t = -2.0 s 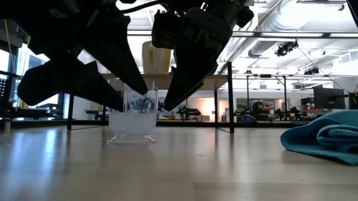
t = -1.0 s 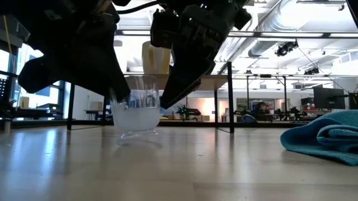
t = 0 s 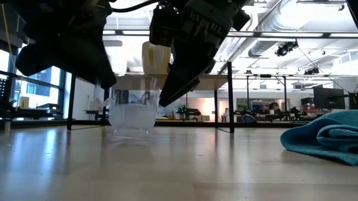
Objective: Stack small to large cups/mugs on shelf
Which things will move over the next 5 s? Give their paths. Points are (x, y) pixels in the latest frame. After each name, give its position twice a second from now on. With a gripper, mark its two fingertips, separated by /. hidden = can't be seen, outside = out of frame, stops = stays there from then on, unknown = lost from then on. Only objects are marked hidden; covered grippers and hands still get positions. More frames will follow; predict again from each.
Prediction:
clear glass mug: (131, 106) (131, 108) (131, 111) (128, 111) (126, 111) (126, 109) (125, 108) (121, 107) (109, 93) (107, 63) (113, 47)
left gripper: (106, 88)/(114, 83) (107, 87)/(114, 81) (107, 86)/(115, 80) (97, 92)/(105, 87) (93, 95)/(100, 90) (95, 93)/(102, 89) (94, 94)/(101, 90) (90, 93)/(97, 89) (81, 79)/(87, 76) (84, 47)/(90, 45) (94, 28)/(100, 26)
right gripper: (159, 103)/(164, 107) (159, 103)/(164, 106) (158, 103)/(162, 107) (156, 102)/(161, 105) (156, 100)/(160, 104) (156, 100)/(161, 104) (161, 103)/(165, 107) (168, 94)/(173, 97) (164, 30)/(167, 33) (172, 5)/(175, 8) outside

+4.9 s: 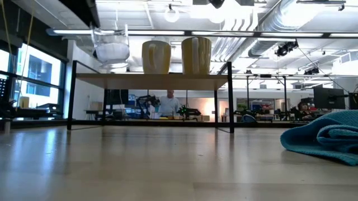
clear glass mug: (111, 47) (119, 46) (127, 45) (126, 43) (122, 45) (115, 49) (112, 50) (113, 52) (115, 56) (117, 59) (119, 62)
left gripper: (92, 28)/(98, 26) (103, 28)/(109, 27) (114, 29)/(119, 28) (113, 28)/(118, 28) (110, 31)/(115, 31) (104, 36)/(108, 36) (100, 37)/(104, 37) (101, 39)/(106, 39) (103, 43)/(109, 43) (106, 48)/(112, 49) (108, 55)/(113, 55)

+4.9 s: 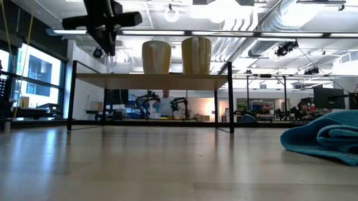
clear glass mug: (119, 62) (119, 60) (120, 59) (118, 60) (116, 56) (116, 54) (116, 57) (117, 60) stops
left gripper: (109, 55)/(114, 55) (108, 54)/(113, 54) (108, 51)/(112, 51) (106, 50)/(111, 50) (104, 44)/(109, 44) (104, 41)/(109, 41) (105, 44)/(110, 44) (106, 47)/(111, 47) (106, 49)/(111, 49) (106, 49)/(111, 50) (107, 50)/(113, 51)

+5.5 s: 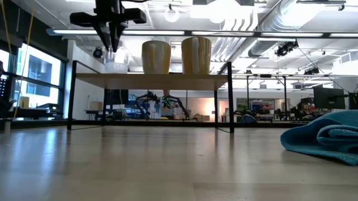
left gripper: (108, 51)/(115, 52) (110, 52)/(118, 52) (109, 52)/(119, 51) (112, 35)/(122, 35) (111, 34)/(120, 33) (105, 43)/(114, 44) outside outside outside outside outside

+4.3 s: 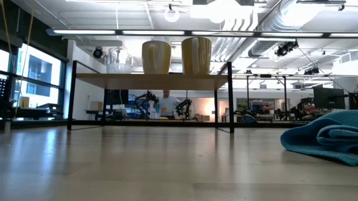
left gripper: outside outside outside outside (66, 0)/(70, 0) (63, 11)/(67, 12) (60, 21)/(64, 23) (67, 36)/(69, 35) (79, 44)/(81, 41) (91, 42)/(92, 39) (89, 40)/(91, 36)
right gripper: outside outside outside outside outside outside (279, 0)/(279, 3) (278, 5)/(277, 11) (278, 8)/(276, 16) (277, 8)/(276, 17) (276, 11)/(274, 19)

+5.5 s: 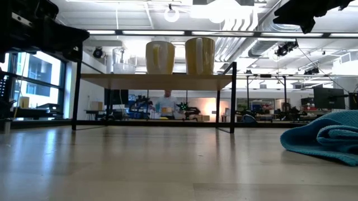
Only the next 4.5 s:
left gripper: (88, 37)/(89, 33) (86, 22)/(88, 18) (85, 14)/(86, 10) (83, 18)/(84, 14) (81, 25)/(82, 21) (80, 29)/(81, 26) (79, 34)/(80, 30) stops
right gripper: (275, 13)/(273, 21) (275, 11)/(273, 19) (277, 7)/(275, 15) (279, 4)/(276, 13) (278, 4)/(276, 11) (278, 2)/(276, 8) (278, 0)/(276, 5) (280, 0)/(276, 7) (285, 0)/(278, 9) (289, 1)/(281, 9)

